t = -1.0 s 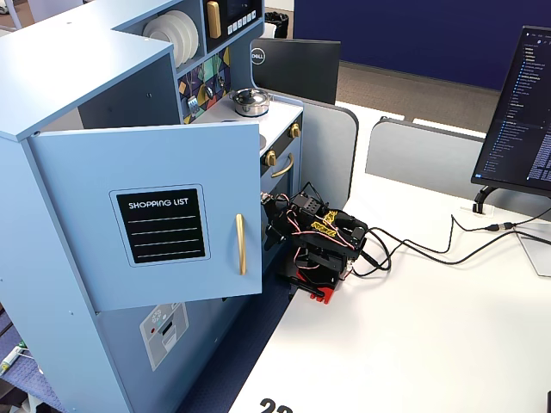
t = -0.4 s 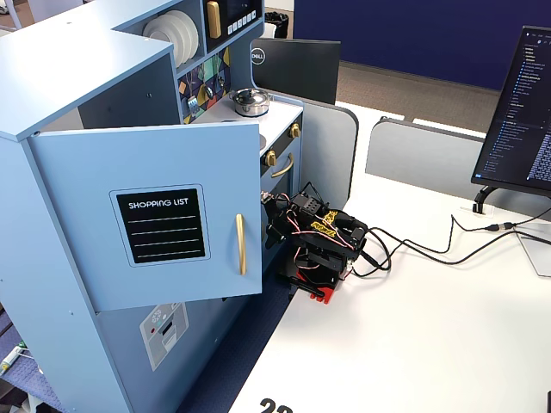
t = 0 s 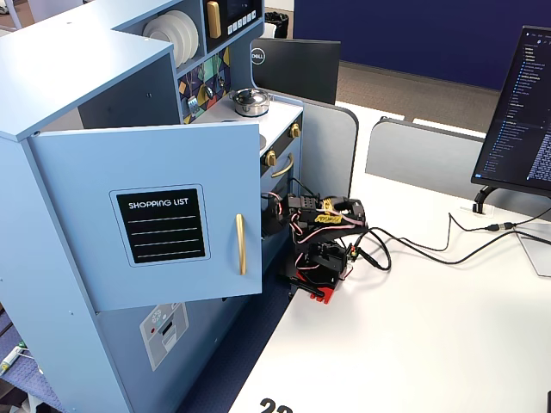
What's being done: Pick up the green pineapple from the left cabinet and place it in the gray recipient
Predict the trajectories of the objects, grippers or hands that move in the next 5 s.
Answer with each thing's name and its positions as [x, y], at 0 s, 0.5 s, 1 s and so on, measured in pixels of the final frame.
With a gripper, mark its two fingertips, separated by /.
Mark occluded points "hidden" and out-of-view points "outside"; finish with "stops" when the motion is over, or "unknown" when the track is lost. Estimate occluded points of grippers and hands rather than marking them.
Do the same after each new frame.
green toy pineapple: hidden hidden hidden hidden hidden hidden hidden [225, 133] [207, 117] [193, 132] hidden
black robot gripper: [238, 247]/[238, 243] [221, 225]/[222, 215] [198, 236]/[201, 216] [185, 232]/[189, 214] [185, 221]/[188, 208] [200, 206]/[202, 193] [214, 192]/[216, 178] [222, 143]/[226, 131] [202, 127]/[209, 116] [195, 145]/[203, 131] [227, 168]/[235, 152]

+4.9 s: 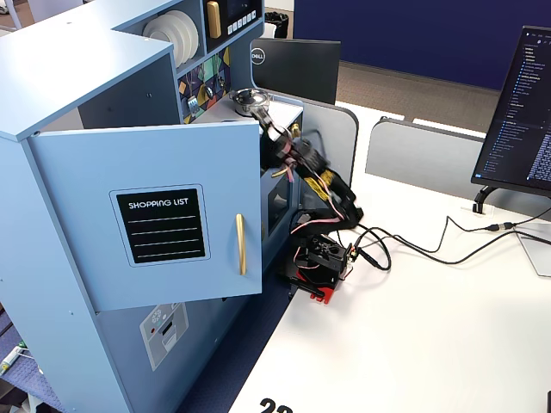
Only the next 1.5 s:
black robot gripper: [223, 158]/[232, 141] [242, 206]/[247, 196] [261, 254]/[263, 251] [263, 252]/[265, 250]

